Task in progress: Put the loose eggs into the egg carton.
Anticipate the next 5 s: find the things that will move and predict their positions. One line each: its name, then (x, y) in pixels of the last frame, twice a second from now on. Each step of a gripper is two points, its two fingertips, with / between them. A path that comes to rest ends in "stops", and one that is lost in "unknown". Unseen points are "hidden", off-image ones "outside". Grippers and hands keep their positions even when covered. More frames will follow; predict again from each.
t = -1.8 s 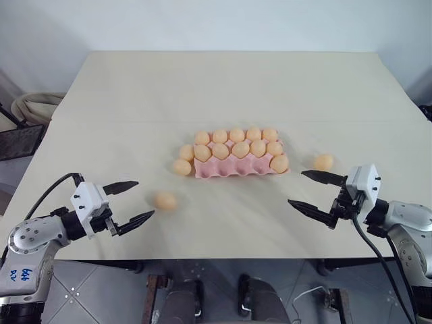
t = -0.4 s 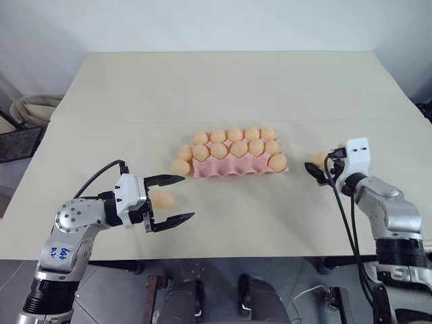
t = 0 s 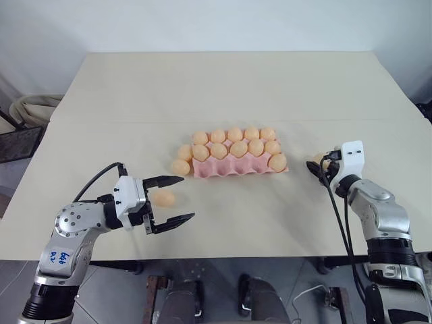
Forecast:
beige egg: (323, 161) (259, 155) (246, 160) (238, 163) (237, 163) (246, 158) (261, 155) (262, 157) stops
beige egg: (164, 198) (162, 198) (160, 199) (159, 200) (159, 199) (159, 200) (159, 200) (159, 200) (160, 199) (161, 198) (177, 185)
left gripper: (184, 179)/(195, 213) (165, 173)/(180, 202) (164, 172)/(180, 202) (163, 172)/(181, 201) (163, 171)/(181, 200) (163, 170)/(181, 199) (164, 169)/(181, 198) (156, 171)/(174, 199) (127, 189)/(146, 215) (145, 188)/(162, 212) (176, 174)/(190, 193)
right gripper: (321, 155)/(306, 162) (260, 150)/(245, 161) (258, 150)/(241, 165) (250, 151)/(232, 168) (239, 153)/(225, 166) (248, 149)/(239, 157) (265, 144)/(252, 153) (281, 150)/(265, 171) (296, 174)/(284, 204) (300, 177)/(291, 210) (305, 178)/(293, 209)

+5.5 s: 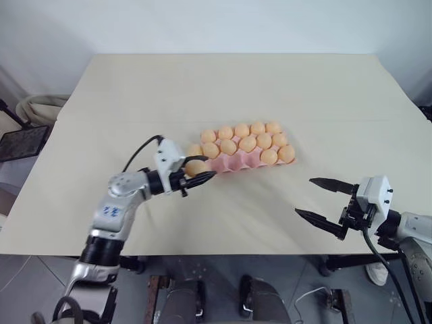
beige egg: (196, 169) (239, 151) (248, 156) (249, 158) (249, 158) (247, 158) (248, 158) (252, 158) (250, 158) stops
beige egg: (186, 167) hidden hidden hidden (183, 166) (181, 167) (177, 167) (177, 164) (196, 163) (215, 163) (232, 162)
left gripper: (209, 158)/(217, 172) (248, 144)/(256, 157) (247, 134)/(260, 155) (196, 151)/(212, 174) (134, 174)/(153, 197) (163, 156)/(181, 178) (176, 155)/(189, 170) (185, 152)/(192, 163) (178, 145)/(189, 161) (172, 139)/(185, 160) (157, 143)/(174, 167)
right gripper: (309, 180)/(294, 209) (312, 183)/(295, 211) (311, 181)/(292, 209) (304, 177)/(287, 206) (295, 173)/(282, 203) (315, 173)/(299, 204) (320, 171)/(301, 202) (321, 169)/(300, 200) (317, 169)/(297, 199) (314, 168)/(295, 198) (308, 168)/(291, 198)

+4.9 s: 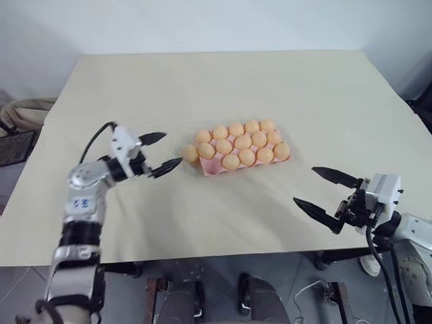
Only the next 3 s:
beige egg: (190, 153) (195, 152) (194, 152) (190, 154) (185, 157) (189, 158) (208, 157)
left gripper: (167, 134)/(183, 159) (160, 153)/(176, 176) (183, 146)/(198, 167) (193, 143)/(205, 161) (190, 146)/(200, 159) (194, 144)/(204, 157) (212, 136)/(225, 158)

